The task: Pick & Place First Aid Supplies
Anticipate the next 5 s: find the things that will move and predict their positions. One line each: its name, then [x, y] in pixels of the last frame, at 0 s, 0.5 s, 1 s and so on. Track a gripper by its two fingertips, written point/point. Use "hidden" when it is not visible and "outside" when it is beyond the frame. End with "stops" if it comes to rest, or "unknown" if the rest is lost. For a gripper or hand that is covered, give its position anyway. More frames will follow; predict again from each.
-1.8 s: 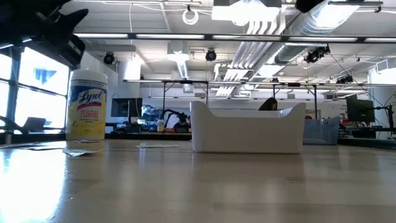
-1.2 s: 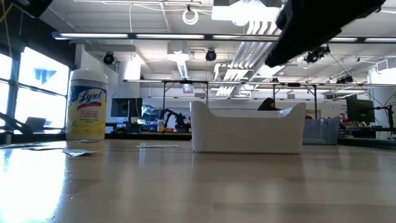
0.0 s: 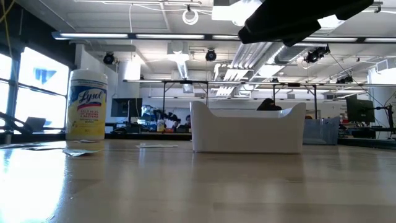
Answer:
large wrapped adhesive bandage: hidden hidden hidden hidden hidden [1, 159] [56, 122] [123, 79] [153, 60] [158, 56] [204, 63]
robot's left gripper: outside outside outside outside outside outside [32, 99]/[32, 99] [130, 38]/[130, 38] [162, 18]/[162, 18] [172, 7]/[172, 6] outside
robot's right gripper: [247, 27]/[241, 36] [246, 20]/[239, 30] [241, 14]/[235, 25] [243, 10]/[235, 24] [244, 9]/[236, 23] [248, 7]/[238, 22] [231, 0]/[224, 15] outside [178, 60]/[173, 50] [177, 67]/[177, 66] [215, 68]/[215, 68]

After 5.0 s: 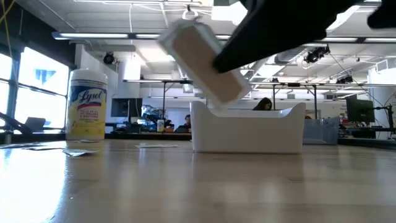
large wrapped adhesive bandage: [204, 63] [256, 56] [284, 93] [299, 111] hidden hidden hidden hidden hidden hidden hidden
wrapped adhesive bandage: [81, 152] [81, 152] [81, 152] [81, 152] [81, 152] [81, 152] [81, 152] [81, 152] [81, 152] [81, 152] [94, 121]
robot's left gripper: outside [134, 7]/[134, 7] [130, 21]/[129, 21] [140, 23]/[141, 23] [153, 36]/[156, 37] [143, 55]/[145, 57] [123, 82]/[123, 81] [117, 121]/[117, 123] [104, 133]/[105, 134] [102, 151]/[105, 156] [96, 159]/[96, 159]
robot's right gripper: [215, 68]/[215, 68] [261, 55]/[261, 55] [294, 93]/[294, 93] [302, 115]/[302, 115] [311, 123]/[311, 122] [309, 110]/[308, 106] [271, 70]/[270, 70] [251, 44]/[249, 46] [231, 67]/[229, 66] [228, 65]/[227, 65] [226, 58]/[223, 59]

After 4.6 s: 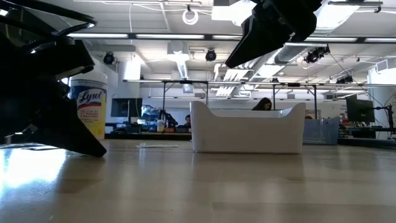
wrapped adhesive bandage: [81, 152] [98, 114] [114, 75] [131, 37] [147, 29] [161, 26] [184, 48] [259, 79] [290, 105] hidden hidden
robot's left gripper: [101, 154]/[103, 158] [97, 156]/[97, 156] [119, 90]/[119, 90] [147, 23]/[147, 23] [169, 8]/[169, 8] outside outside [155, 4]/outside [153, 7]/outside [153, 10]/outside [152, 10]/outside
robot's right gripper: [228, 65]/[227, 65] [226, 55]/[222, 56] [206, 31]/[200, 33] [157, 33]/[155, 24] [159, 42]/[158, 35] [162, 49]/[162, 49] [184, 68]/[184, 68] [280, 90]/[280, 90] [307, 104]/[307, 104] [313, 122]/[313, 122] [320, 126]/[318, 123]

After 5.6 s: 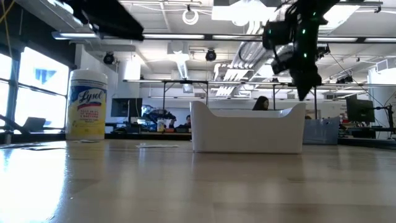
wrapped adhesive bandage: [157, 146] [157, 146] [157, 146] [156, 143] [155, 134] [153, 97] [153, 62] [151, 49] [157, 51] [205, 66] [275, 92]
robot's left gripper: [145, 39]/[144, 32] [135, 100]/[138, 99] [142, 136]/[148, 137] [132, 153]/[135, 154] [136, 146]/[136, 146] [143, 95]/[143, 95] [142, 66]/[142, 66] [142, 56]/[142, 56] [150, 61]/[149, 56] [136, 69]/[136, 62] [136, 69]/[136, 62]
robot's right gripper: [302, 100]/[301, 98] [253, 67]/[253, 67] [241, 46]/[241, 48] [241, 46]/[241, 47] [223, 33]/[222, 34] [191, 51]/[188, 47] [176, 65]/[168, 47] [163, 53]/[162, 49] [164, 53]/[164, 53] [208, 61]/[208, 61] [292, 88]/[292, 88]

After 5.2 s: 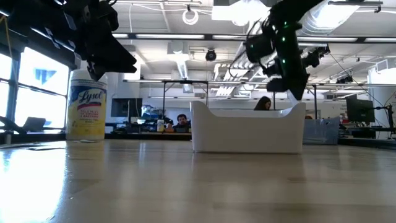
wrapped adhesive bandage: [294, 102] [311, 128] [309, 129] [311, 129] [311, 129] [309, 130] hidden hidden hidden hidden hidden
robot's left gripper: [136, 69]/[136, 62] [136, 70]/[135, 62] [135, 72]/[134, 64] [128, 81]/[129, 74] [126, 84]/[127, 77] [126, 84]/[126, 77] [126, 84]/[126, 77] [126, 84]/[126, 77] [126, 84]/[126, 77] [129, 83]/[130, 78] [128, 84]/[130, 78]
robot's right gripper: [300, 98]/[300, 98] [315, 119]/[315, 119] [309, 124]/[313, 119] [308, 125]/[314, 119] [307, 124]/[314, 118] [303, 125]/[307, 122] [312, 118]/[312, 118] [319, 126]/[319, 125] [307, 117]/[313, 112] [249, 81]/[254, 82] [200, 109]/[205, 109]

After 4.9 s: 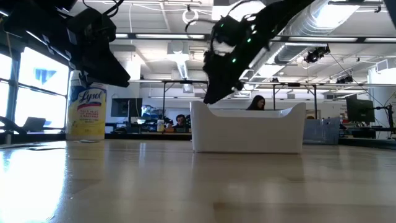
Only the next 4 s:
robot's left gripper: [129, 83]/[130, 78] [126, 86]/[127, 81] [130, 83]/[131, 78] [130, 83]/[131, 78] [127, 87]/[128, 83] [126, 88]/[127, 84] [126, 88]/[127, 84] [131, 81]/[133, 78] [138, 69]/[140, 67]
robot's right gripper: [205, 101]/[210, 101] [202, 128]/[206, 128] [199, 134]/[202, 134] [213, 141]/[214, 142] [227, 136]/[227, 134] [213, 138]/[214, 136] [213, 141]/[214, 140] [221, 146]/[222, 145] [215, 138]/[216, 137]

